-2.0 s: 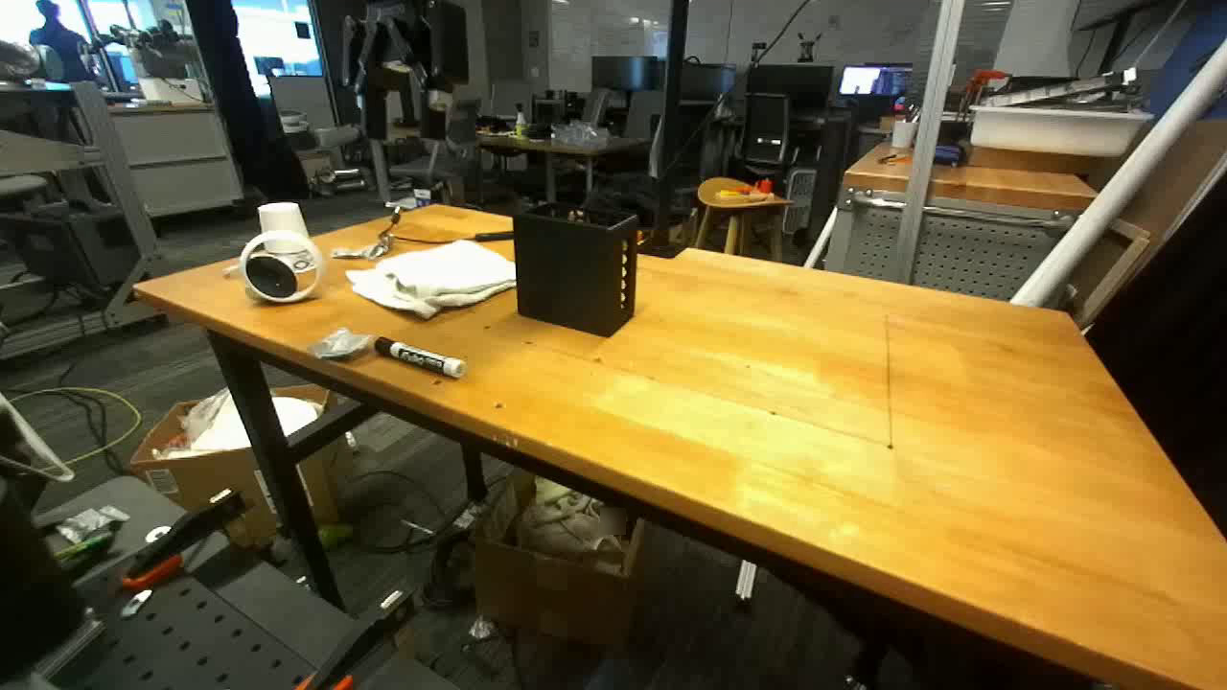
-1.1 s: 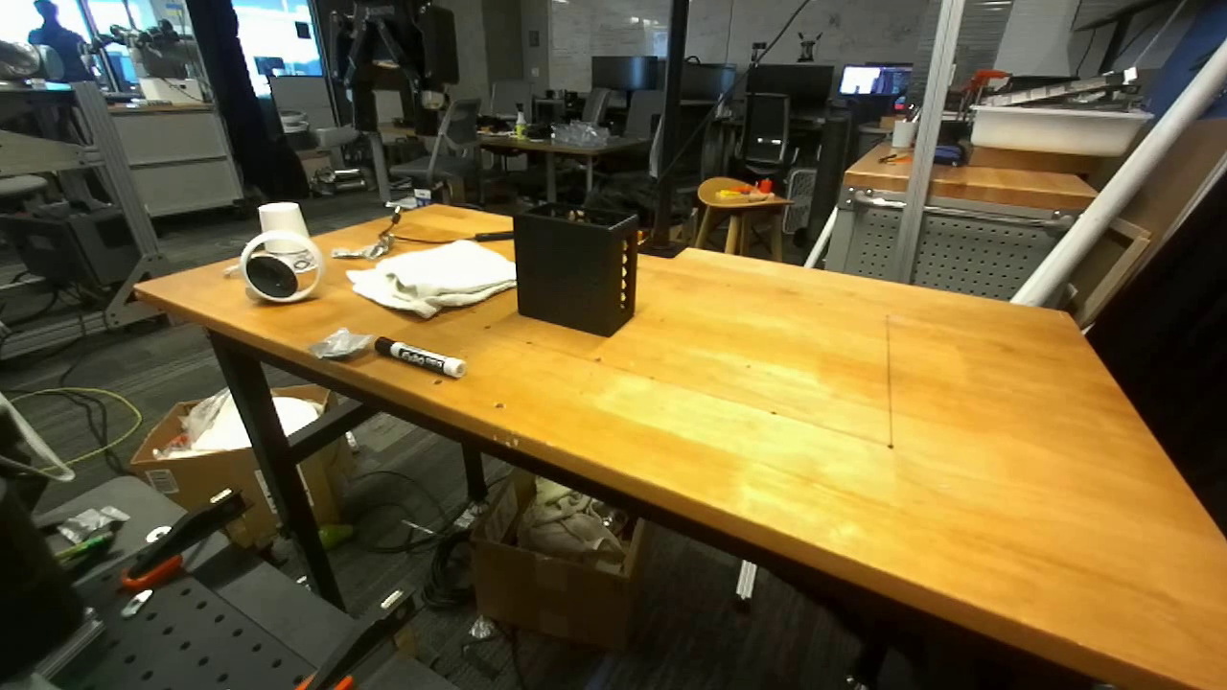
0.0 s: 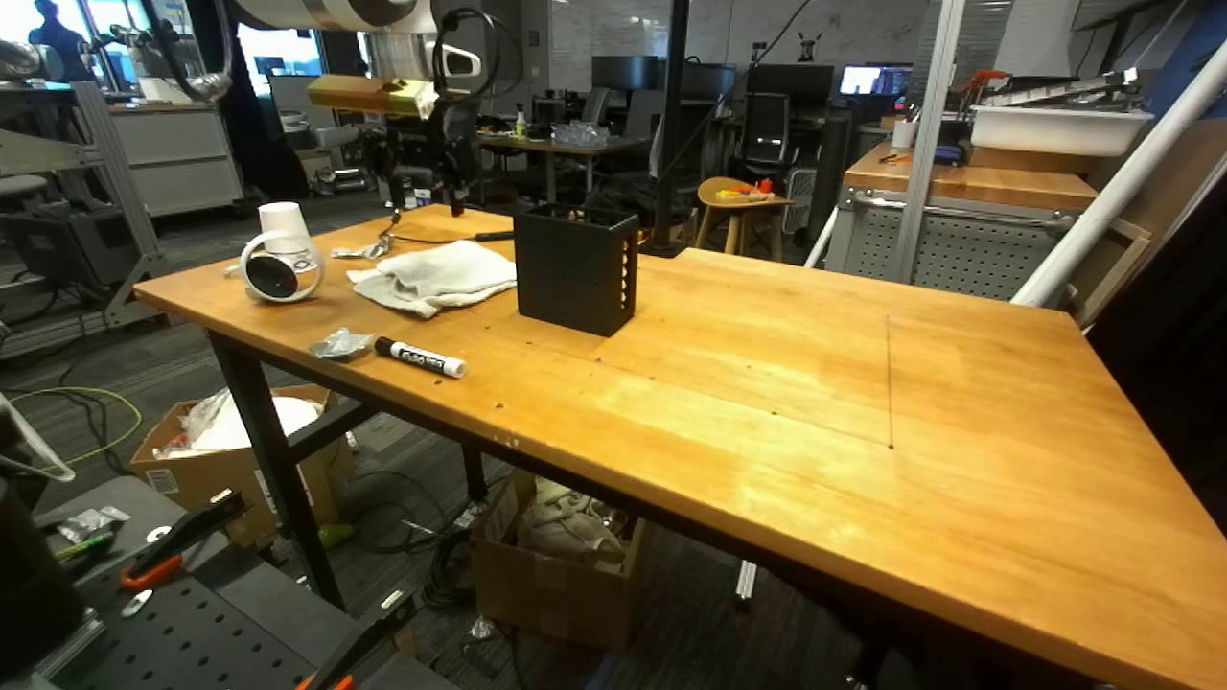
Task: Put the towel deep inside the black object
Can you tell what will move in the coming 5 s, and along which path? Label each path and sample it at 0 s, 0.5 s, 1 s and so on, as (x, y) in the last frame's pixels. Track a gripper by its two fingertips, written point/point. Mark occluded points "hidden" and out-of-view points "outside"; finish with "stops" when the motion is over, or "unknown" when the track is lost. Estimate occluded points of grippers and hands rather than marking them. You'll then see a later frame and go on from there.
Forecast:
white towel: (433, 278) (433, 278) (429, 284) (419, 293) (445, 223) (524, 175) (588, 176) (580, 219) (596, 220) stops
gripper: (458, 214)/(403, 208) (465, 274)/(412, 271) (448, 294)/(413, 291) (420, 303)/(414, 302) (440, 230)/(433, 229) (529, 163)/(523, 163) (591, 179)/(584, 180) (586, 248)/(579, 248) (603, 252)/(595, 251) (607, 246)/(572, 243) (623, 187)/(559, 186)

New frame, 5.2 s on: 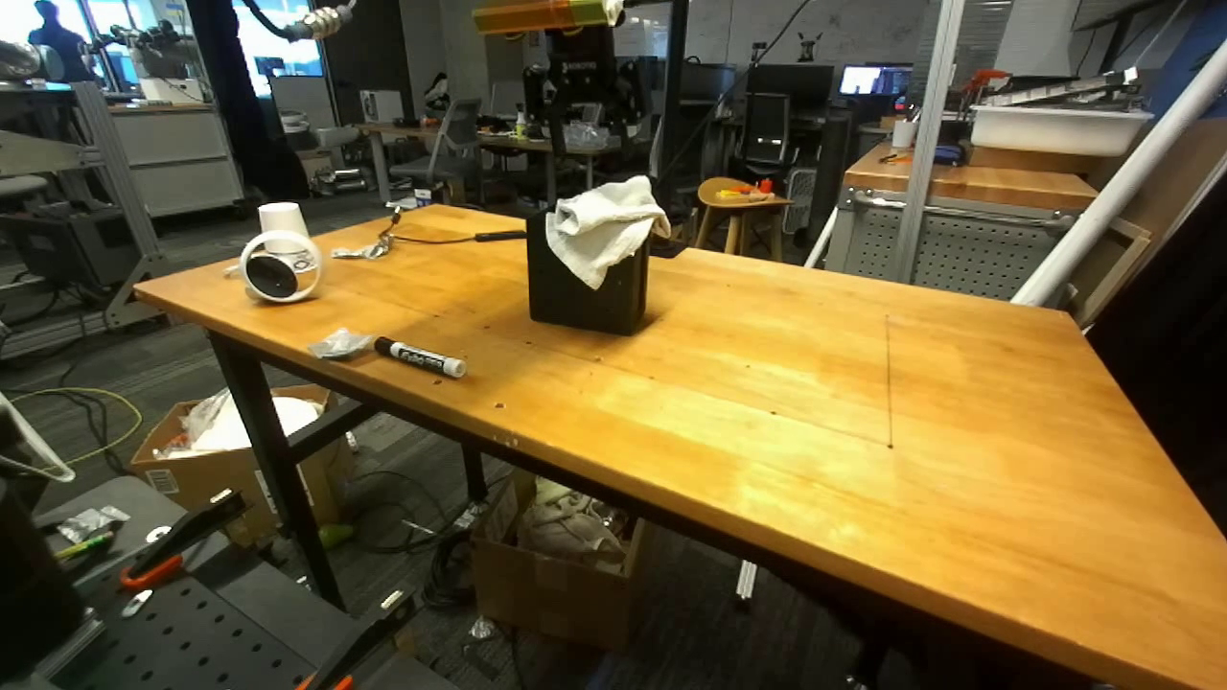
white towel: (606, 224) (606, 224) (606, 224) (606, 224) (603, 222) (598, 219) (587, 218) (566, 224) (548, 224) (554, 218) (554, 217)
black perforated box: (589, 270) (589, 270) (589, 270) (589, 270) (589, 270) (586, 272) (579, 275) (560, 275) (543, 273) stops
gripper: (629, 158)/(565, 159) (612, 154)/(582, 155) (619, 169)/(618, 169) (608, 200)/(607, 200) (612, 214)/(612, 215) (603, 235)/(603, 235) (591, 254)/(590, 254) (558, 265)/(557, 265) (541, 265)/(540, 265) (563, 217)/(563, 217) (576, 186)/(575, 186)

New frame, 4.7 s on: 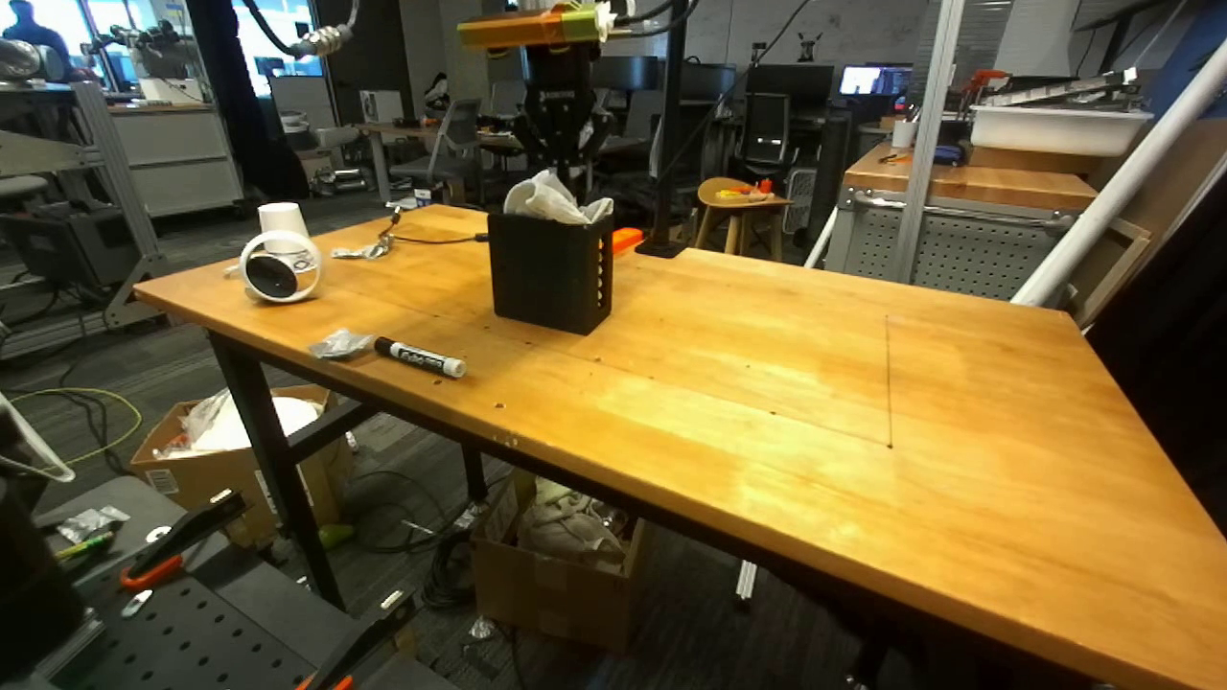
gripper: (572, 199)/(571, 199) (576, 181)/(576, 181) (572, 189)/(571, 189) (564, 209)/(563, 209) (553, 209)/(552, 209) (550, 207)/(549, 207) (547, 193)/(546, 193) (543, 186)/(542, 186) (540, 202)/(539, 202) (542, 215)/(541, 215) (541, 250)/(540, 250)

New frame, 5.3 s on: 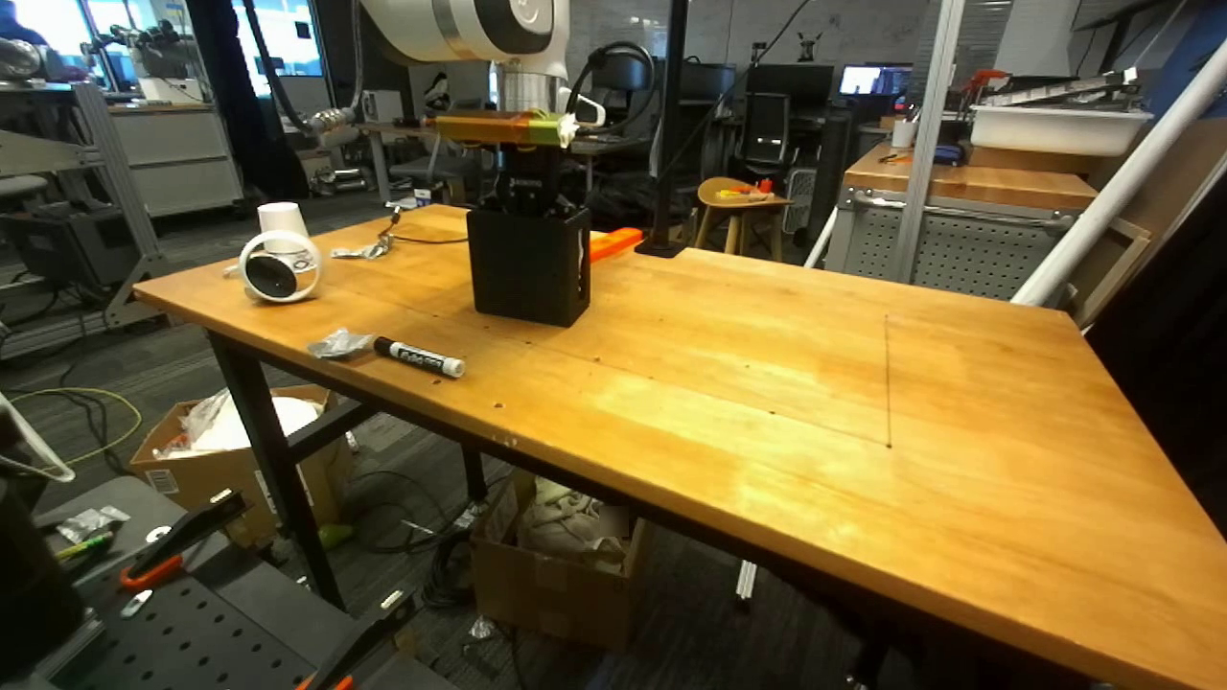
gripper: (530, 278)/(529, 278) (529, 275)/(528, 274) (550, 194)/(550, 194) (545, 162)/(544, 162) (521, 166)/(521, 166) (515, 181)/(514, 181) (513, 200)/(513, 200) (521, 219)/(520, 219) (526, 239)/(526, 239) (518, 263)/(518, 263) (510, 281)/(509, 281)

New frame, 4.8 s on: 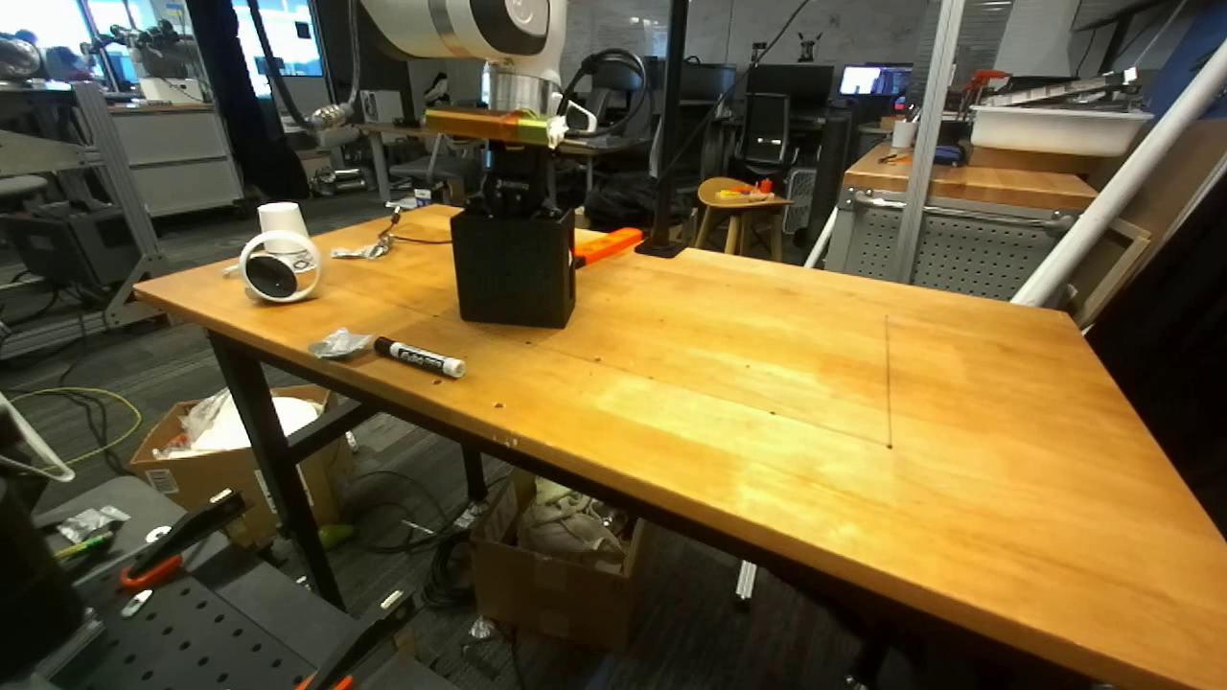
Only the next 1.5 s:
gripper: (511, 281)/(511, 281) (510, 280)/(509, 280) (530, 215)/(529, 215) (553, 150)/(550, 150)

